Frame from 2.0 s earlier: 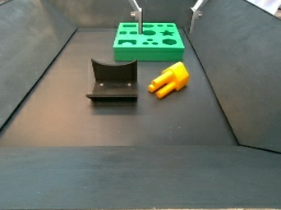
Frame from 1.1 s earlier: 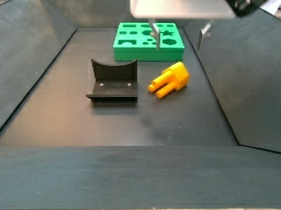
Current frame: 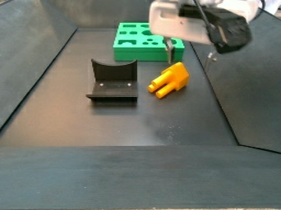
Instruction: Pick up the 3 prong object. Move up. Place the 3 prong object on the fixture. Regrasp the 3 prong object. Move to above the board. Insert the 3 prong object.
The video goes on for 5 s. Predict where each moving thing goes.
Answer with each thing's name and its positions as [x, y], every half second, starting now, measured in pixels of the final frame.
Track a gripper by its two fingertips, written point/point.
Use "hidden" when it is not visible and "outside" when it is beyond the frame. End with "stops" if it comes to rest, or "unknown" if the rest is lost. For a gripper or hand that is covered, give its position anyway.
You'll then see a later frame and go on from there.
orange three-prong object: [170, 79] [170, 79] [170, 79] [170, 79] [169, 78] [169, 78] [169, 78] [170, 63] [169, 48] [169, 33] [165, 22]
gripper: [172, 62]/[204, 69] [165, 61]/[192, 71] [157, 68]/[182, 78] [158, 72]/[180, 83] [165, 76]/[175, 81] [165, 76]/[175, 81] [165, 75]/[176, 80] [166, 61]/[177, 66] [167, 46]/[179, 51] [171, 23]/[184, 27] [160, 23]/[174, 26]

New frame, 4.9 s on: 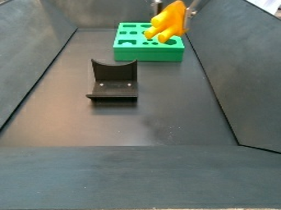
orange three-prong object: [168, 21] [151, 25] [136, 24] [122, 23] [111, 23] [113, 25] [115, 38] [115, 63] [114, 70] [113, 72] [113, 72]
gripper: [163, 22]/[178, 26] [145, 27]/[160, 29] [128, 29]/[143, 31] [110, 23]/[126, 25] [103, 20]/[120, 22] [104, 19]/[121, 19] [106, 34]/[122, 34] [107, 63]/[121, 62] [106, 66]/[120, 66] [96, 62]/[127, 63] [90, 39]/[126, 39]

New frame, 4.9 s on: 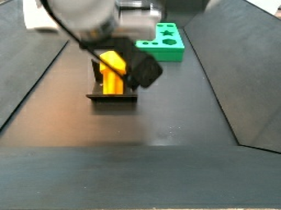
gripper: [91, 43]/[126, 44] [88, 21]/[126, 21] [92, 4]/[128, 3] [92, 8]/[128, 5] [92, 9]/[129, 6] [92, 8]/[131, 6] [92, 6]/[131, 5] [91, 6]/[131, 4] [97, 35]/[133, 32] [99, 58]/[133, 55] [100, 72]/[131, 69]

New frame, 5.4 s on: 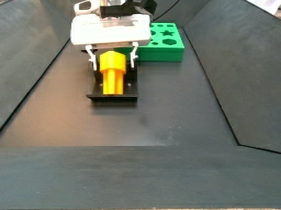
orange three-prong object: [113, 72] [106, 58] [93, 32] [80, 2] hidden hidden hidden hidden hidden [154, 1] [152, 10]
gripper: [100, 72]/[131, 69] [100, 59]/[115, 58] [86, 33]/[103, 31] [71, 0]/outside outside outside outside outside outside outside [149, 3]/[157, 4]

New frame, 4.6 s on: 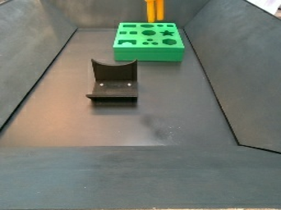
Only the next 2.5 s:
orange three-prong object: [154, 1] [152, 12] [150, 21] [151, 23] [150, 24] [148, 26]
gripper: outside [149, 6]/[157, 8] [148, 16]/[155, 20] [149, 17]/[156, 20] [150, 19]/[155, 22] [147, 24]/[152, 27]

